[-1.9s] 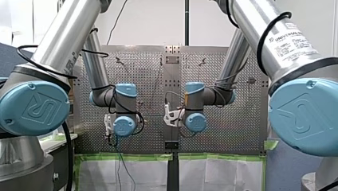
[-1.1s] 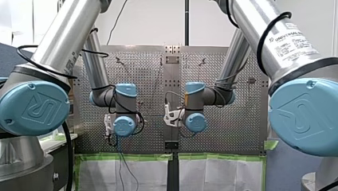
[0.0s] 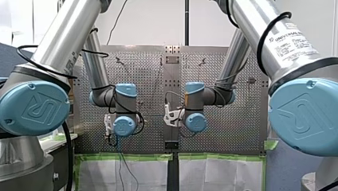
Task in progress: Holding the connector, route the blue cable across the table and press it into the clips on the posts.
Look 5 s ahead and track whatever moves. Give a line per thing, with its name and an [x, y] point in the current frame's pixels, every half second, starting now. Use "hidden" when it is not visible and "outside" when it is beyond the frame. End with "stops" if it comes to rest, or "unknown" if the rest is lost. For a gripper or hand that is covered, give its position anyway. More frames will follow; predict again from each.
blue cable with connector: [123, 146] [123, 146] [123, 146] [123, 146] [122, 147] [122, 148] [122, 147] [120, 144] [119, 142] [117, 138] [114, 133]
robot's left gripper: [138, 115] [138, 115] [138, 115] [138, 115] [136, 119] [136, 119] [136, 119] [135, 121] [133, 111] [129, 93] [122, 81]
robot's right gripper: [181, 114] [181, 114] [181, 114] [181, 114] [181, 123] [181, 124] [181, 124] [181, 122] [172, 102] [168, 85] [163, 81]

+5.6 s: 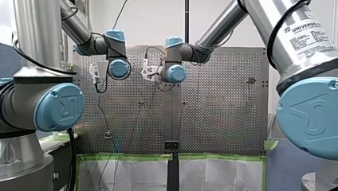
blue cable with connector: [110, 127] [109, 125] [107, 123] [106, 122] [105, 121] [103, 119] [103, 119] [104, 119] [106, 120] [108, 121] [109, 123]
robot's left gripper: [117, 66] [113, 68] [112, 61] [111, 60] [109, 59] [108, 59] [107, 62] [107, 61] [107, 64] [106, 67] [105, 77]
robot's right gripper: [153, 76] [150, 71] [147, 68] [144, 66] [144, 57] [143, 50] [141, 54] [141, 56] [145, 57] [146, 60] [146, 69]

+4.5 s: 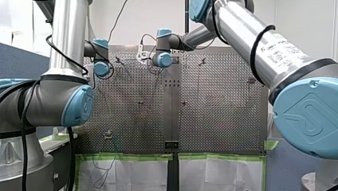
blue cable with connector: [108, 121] [109, 123] [111, 123] [110, 122] [111, 121] [112, 121] stops
robot's left gripper: [106, 67] [105, 77] [110, 76] [108, 67] [111, 66] [118, 62] [129, 58] [138, 63] [129, 62] [131, 62] [133, 60]
robot's right gripper: [146, 60] [146, 69] [149, 74] [153, 80] [155, 81] [157, 81] [160, 81] stops

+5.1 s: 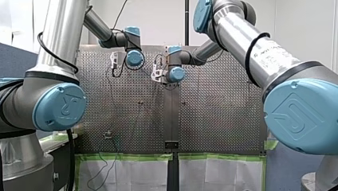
blue cable with connector: [115, 122] [113, 120] [111, 118] [108, 115] [109, 113] [109, 112] [109, 111] [110, 110] [110, 109] stops
robot's left gripper: [133, 59] [133, 60] [131, 66] [130, 73] [129, 81] [128, 99] [127, 104] [130, 104] [132, 103] [131, 105] [130, 102]
robot's right gripper: [162, 81] [162, 81] [162, 84] [163, 88] [161, 92] [161, 100] [162, 105] [165, 105] [168, 104] [170, 104] [171, 102]

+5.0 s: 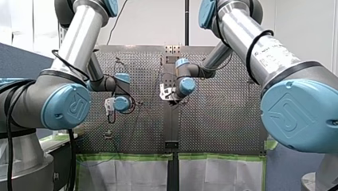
blue cable with connector: [111, 107] [111, 106] [111, 105] [111, 104] [112, 104] [114, 104] [115, 103] stops
robot's left gripper: [130, 102] [129, 99] [126, 101] [127, 102] [131, 99] [139, 96] [153, 94] [155, 99] stops
robot's right gripper: [171, 102] [171, 94] [173, 93] [170, 94] [170, 97] [174, 97] [177, 96] stops

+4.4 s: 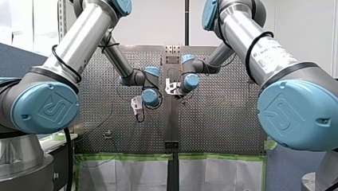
blue cable with connector: [115, 103] [116, 102] [116, 101] [117, 99] [118, 95] [119, 90] [120, 88] [121, 90] [122, 90] stops
robot's left gripper: [155, 100] [155, 100] [153, 97] [153, 86] [151, 73] [152, 59] [151, 51] [151, 59] [149, 59] [150, 63] [150, 62]
robot's right gripper: [176, 96] [177, 95] [177, 94] [178, 81] [179, 67] [181, 54] [181, 50] [180, 59] [182, 61] [184, 61] [187, 63]

